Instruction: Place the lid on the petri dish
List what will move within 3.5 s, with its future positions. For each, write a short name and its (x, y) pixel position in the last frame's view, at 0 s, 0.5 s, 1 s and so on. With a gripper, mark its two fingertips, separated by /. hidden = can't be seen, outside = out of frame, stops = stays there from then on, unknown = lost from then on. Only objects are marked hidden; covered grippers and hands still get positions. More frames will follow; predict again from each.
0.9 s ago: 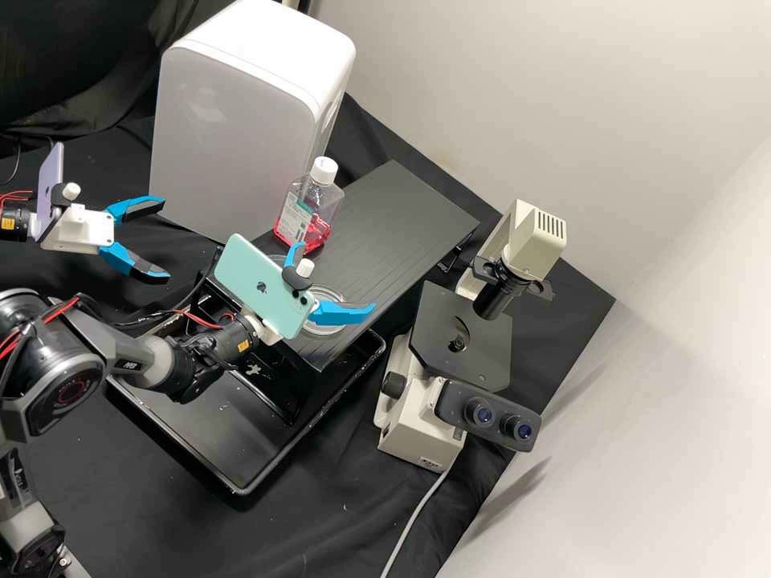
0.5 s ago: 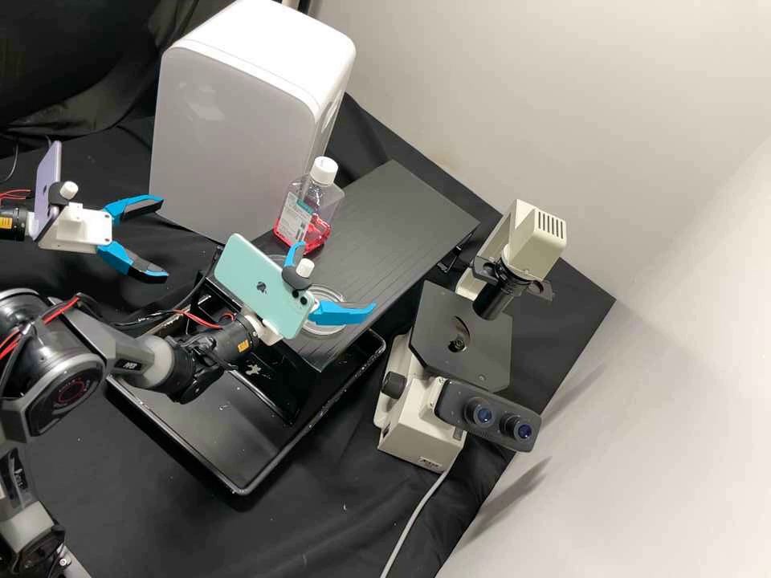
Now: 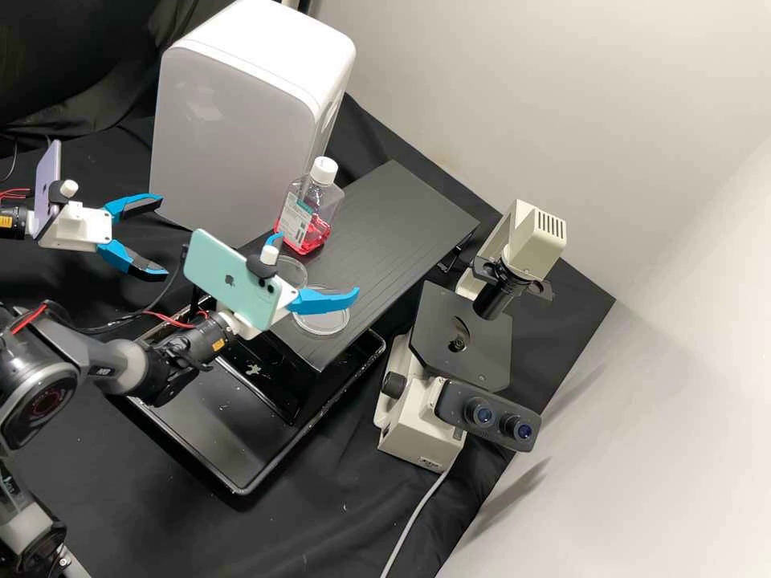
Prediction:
clear petri dish lid with yellow tape: (277, 277) (277, 277) (277, 277) (277, 277) (282, 277) (286, 278) (291, 279) (298, 283)
robot's right gripper: (353, 294)/(277, 237) (321, 312)/(246, 259) (316, 311)/(240, 262) (328, 298)/(254, 250) (320, 291)/(269, 258) (322, 294)/(272, 260) (329, 302)/(280, 264) (333, 324)/(286, 279)

